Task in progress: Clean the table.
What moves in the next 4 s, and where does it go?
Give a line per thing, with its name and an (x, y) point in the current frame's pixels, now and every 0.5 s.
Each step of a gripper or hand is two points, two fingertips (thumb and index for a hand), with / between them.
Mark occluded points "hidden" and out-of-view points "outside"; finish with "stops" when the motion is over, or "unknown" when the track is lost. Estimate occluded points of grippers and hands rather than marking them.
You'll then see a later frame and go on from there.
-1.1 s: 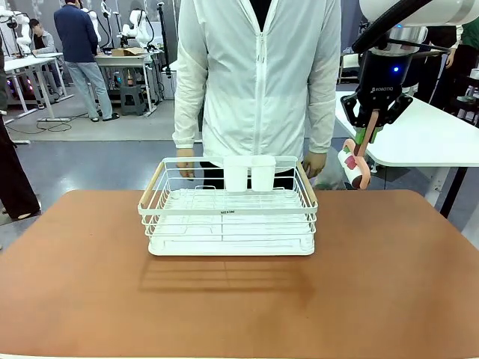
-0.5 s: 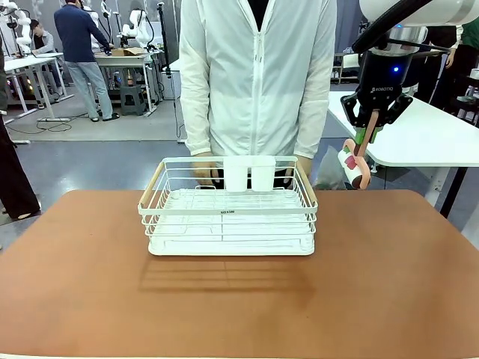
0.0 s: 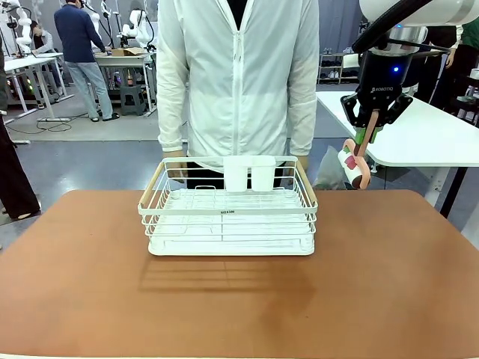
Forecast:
pink lint roller: (358, 155) (380, 152) (378, 162) (368, 173) (389, 194) (368, 216) (368, 223) (368, 230) (367, 234)
hand on the left: (186, 177)/(182, 184) (190, 179)/(186, 187) (191, 180)/(186, 188) (194, 180)/(189, 188) (189, 180)/(185, 188) (192, 180)/(187, 188) (186, 181)/(181, 190) (181, 182)/(176, 191) (178, 182)/(172, 191)
hand on the right: (291, 174)/(293, 182) (280, 178)/(281, 185) (275, 179)/(276, 187) (275, 179)/(275, 187) (275, 179)/(275, 186) (272, 178)/(273, 185) (268, 176)/(269, 184) (264, 174)/(265, 182) (262, 173)/(263, 181)
robot's right gripper: (369, 141)/(360, 141) (380, 138)/(370, 137) (395, 151)/(386, 148) (376, 163)/(374, 158) (393, 185)/(391, 178) (373, 209)/(372, 202) (375, 216)/(369, 192) (390, 210)/(375, 185) (412, 186)/(388, 165)

